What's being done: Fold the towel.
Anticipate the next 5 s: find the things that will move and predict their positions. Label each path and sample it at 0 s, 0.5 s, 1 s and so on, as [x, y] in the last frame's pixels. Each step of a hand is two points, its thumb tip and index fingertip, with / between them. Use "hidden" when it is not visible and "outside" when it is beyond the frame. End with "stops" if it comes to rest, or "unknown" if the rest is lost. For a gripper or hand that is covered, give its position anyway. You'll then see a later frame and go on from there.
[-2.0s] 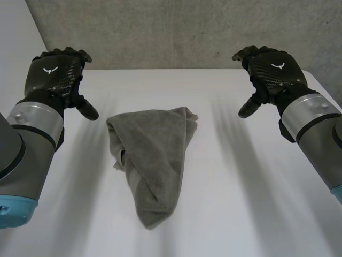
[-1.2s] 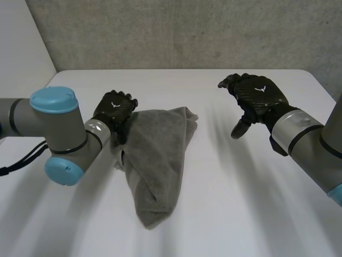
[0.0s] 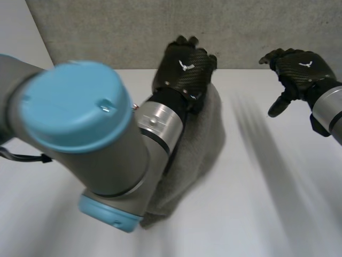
gray towel: [184, 149] [233, 131] [251, 145] [230, 181] [234, 180] [237, 179] [230, 137] [191, 143] [186, 144] [184, 144] [187, 137]
left robot hand: [200, 106]/[214, 67] [246, 99]/[265, 54] [246, 109]/[266, 59] [173, 133]/[194, 73] [177, 161]/[192, 119] [181, 188]/[190, 166] [144, 155]/[151, 136] [115, 159]/[120, 141] [109, 150]/[113, 133] [110, 151]/[114, 135] [107, 143]/[111, 127]
right robot hand: [270, 115]/[260, 63] [288, 101]/[281, 46] [310, 91]/[305, 34] [285, 126]/[266, 77] [271, 140]/[256, 107] [258, 155]/[245, 137] [250, 102]/[240, 80] [236, 132]/[222, 89] [255, 159]/[240, 125] [245, 156]/[235, 133] [252, 128]/[243, 113]

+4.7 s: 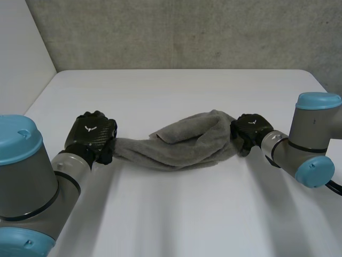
gray towel: [184, 144] [190, 133] [193, 127] [184, 142] [180, 152] [184, 152] [187, 152] [186, 153] stops
left robot hand: [110, 152]/[114, 136] [104, 137]/[108, 121] [99, 128]/[103, 112] [95, 139]/[98, 123] [93, 146]/[96, 132] [93, 148]/[97, 134] [93, 150]/[98, 136] [91, 159]/[98, 138] [89, 168]/[99, 141] [88, 172]/[100, 141] [95, 154]/[105, 134]
right robot hand: [242, 154]/[233, 136] [258, 111]/[250, 97] [269, 87]/[261, 76] [257, 138]/[247, 122] [256, 161]/[245, 144] [270, 142]/[259, 129] [284, 122]/[273, 115] [277, 127]/[266, 120] [270, 133]/[259, 126] [265, 137]/[254, 130] [269, 134]/[259, 127]

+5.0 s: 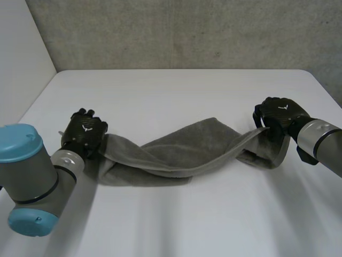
gray towel: [185, 154] [186, 156] [187, 154] [188, 147] [188, 140] [192, 143] [186, 152] [186, 110] [183, 91] [179, 116] [179, 135]
left robot hand: [95, 154]/[105, 134] [86, 155]/[95, 139] [78, 152]/[86, 140] [69, 143]/[79, 133] [61, 134]/[72, 126] [58, 128]/[68, 122] [67, 127]/[77, 123] [68, 72]/[77, 65] [67, 68]/[75, 59] [71, 104]/[79, 97] [72, 112]/[80, 107]
right robot hand: [269, 134]/[259, 127] [280, 147]/[268, 139] [290, 148]/[277, 140] [298, 131]/[285, 123] [307, 115]/[292, 105] [306, 109]/[294, 101] [284, 124]/[273, 118] [281, 117]/[271, 111] [285, 95]/[276, 86] [282, 101]/[273, 93] [277, 112]/[268, 105]

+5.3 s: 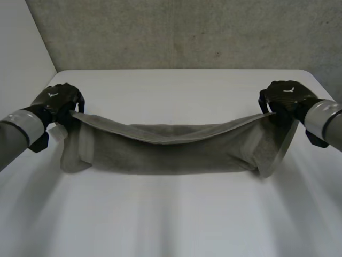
gray towel: [178, 147] [173, 145] [172, 145] [170, 145] [170, 145] [170, 145] [169, 145] [168, 146] [166, 149] [164, 152] [162, 159]
left robot hand: [73, 117]/[81, 112] [82, 122]/[88, 115] [87, 133]/[95, 115] [88, 146]/[97, 113] [81, 159]/[92, 127] [79, 163]/[89, 137] [79, 162]/[88, 145] [78, 160]/[85, 151] [68, 160]/[74, 151] [58, 159]/[64, 151] [49, 160]/[58, 145]
right robot hand: [274, 118]/[265, 112] [266, 120]/[258, 113] [265, 126]/[253, 106] [267, 140]/[252, 103] [272, 162]/[259, 125] [273, 168]/[262, 137] [271, 165]/[263, 142] [271, 162]/[264, 146] [274, 165]/[267, 150] [278, 167]/[269, 153] [280, 174]/[267, 144]

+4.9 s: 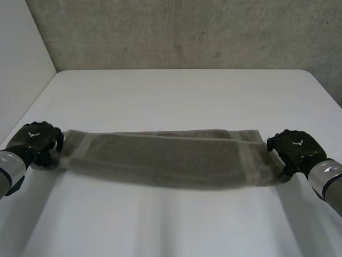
left robot hand: [49, 163]/[59, 151] [48, 148]/[55, 122] [68, 148]/[75, 123] [73, 148]/[80, 124] [73, 150]/[80, 126] stops
right robot hand: [282, 179]/[269, 149] [273, 155]/[259, 123] [248, 155]/[239, 133] [246, 147]/[237, 140] [243, 149]/[235, 143] [240, 153]/[234, 145] [240, 158]/[234, 146] [245, 163]/[236, 146] [251, 163]/[241, 146] [252, 160]/[243, 143] [236, 157]/[228, 139]

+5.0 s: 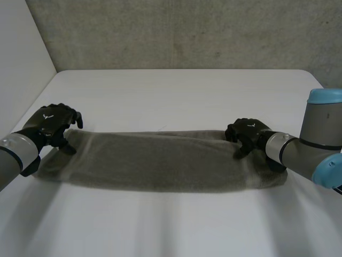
gray towel: [162, 161] [163, 159] [166, 155] [165, 156] [165, 156] [165, 156] [189, 156] [215, 158] [187, 162] stops
left robot hand: [74, 152]/[81, 128] [74, 152]/[81, 127] [74, 151]/[81, 126] [75, 150]/[83, 125] [77, 151]/[85, 125] [79, 152]/[86, 126] [79, 152]/[86, 126] [79, 152]/[86, 126] [80, 152]/[87, 125] [100, 139]/[108, 111] [120, 149]/[129, 120]
right robot hand: [236, 157]/[228, 139] [242, 143]/[231, 131] [236, 142]/[227, 123] [274, 182]/[257, 141] [280, 188]/[265, 152] [282, 176]/[272, 155] [289, 162]/[281, 150] outside [146, 152]/[132, 134] [214, 158]/[191, 111] [248, 190]/[230, 170]

